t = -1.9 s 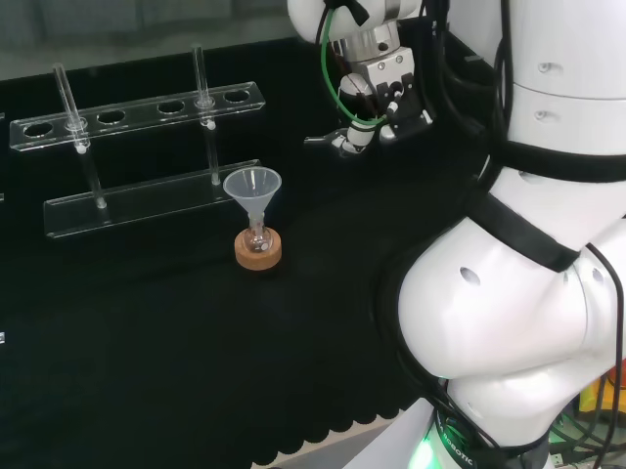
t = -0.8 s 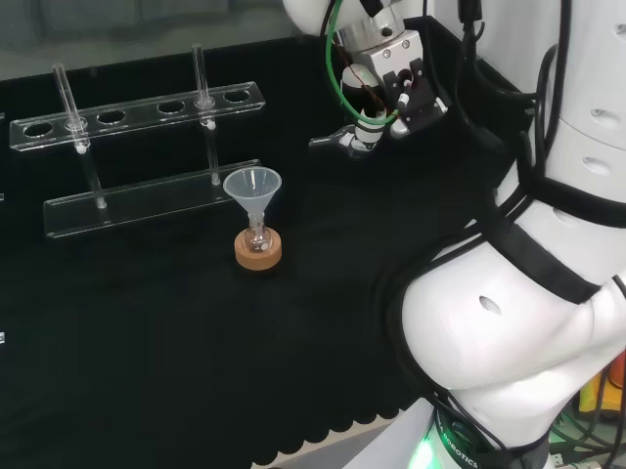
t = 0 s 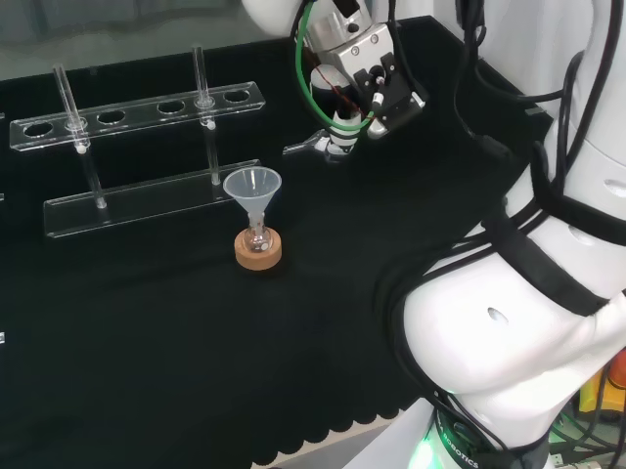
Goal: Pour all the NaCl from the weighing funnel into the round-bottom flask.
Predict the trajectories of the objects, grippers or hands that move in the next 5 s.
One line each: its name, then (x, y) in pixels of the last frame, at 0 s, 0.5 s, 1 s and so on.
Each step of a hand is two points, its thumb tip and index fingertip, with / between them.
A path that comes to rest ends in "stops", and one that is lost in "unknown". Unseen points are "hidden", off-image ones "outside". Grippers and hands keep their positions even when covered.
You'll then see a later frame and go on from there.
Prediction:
glass weighing funnel: (309, 145) (304, 150) (298, 155) (292, 160) (284, 157) (276, 153) (268, 145) (275, 149) (289, 159) (287, 159) (281, 159)
robot hand: (320, 146)/(325, 134) (314, 150)/(319, 138) (309, 155)/(312, 143) (303, 160)/(306, 148) (295, 156)/(298, 144) (286, 152)/(289, 140) (277, 144)/(280, 131) (284, 148)/(286, 135) (298, 158)/(300, 145) (296, 159)/(297, 146) (291, 159)/(292, 146)

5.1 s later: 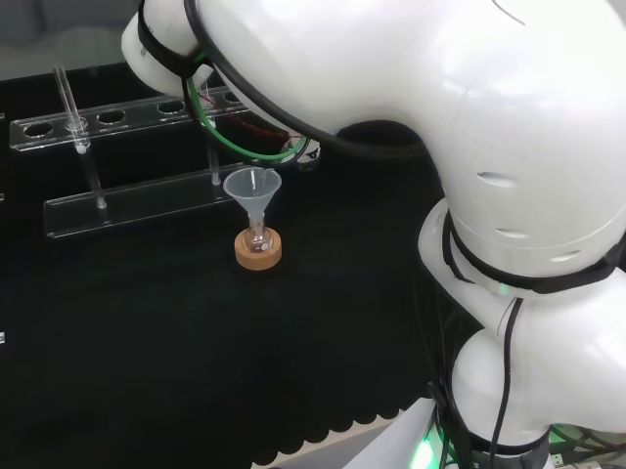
robot hand: (291, 158)/(291, 146) (287, 158)/(285, 146) (283, 158)/(280, 146) (280, 158)/(275, 146) (276, 158)/(271, 147) (273, 158)/(267, 147) (271, 158)/(263, 148) (268, 158)/(259, 149) (265, 159)/(255, 150) stops

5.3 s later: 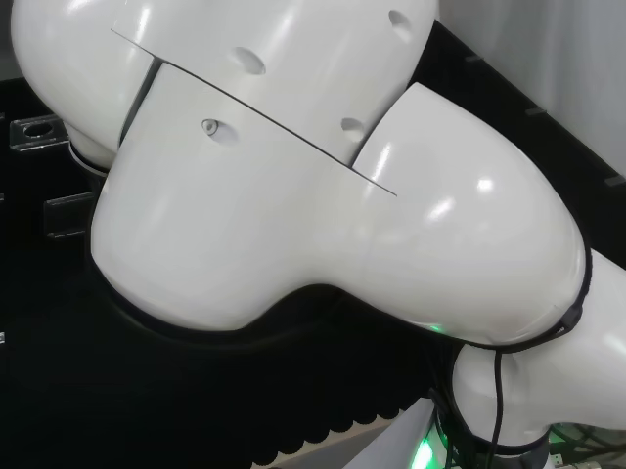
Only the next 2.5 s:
robot hand: (260, 159)/(249, 151) (260, 156)/(249, 148) (263, 140)/(252, 132) (274, 117)/(265, 108) (288, 94)/(279, 84) (297, 78)/(290, 67)

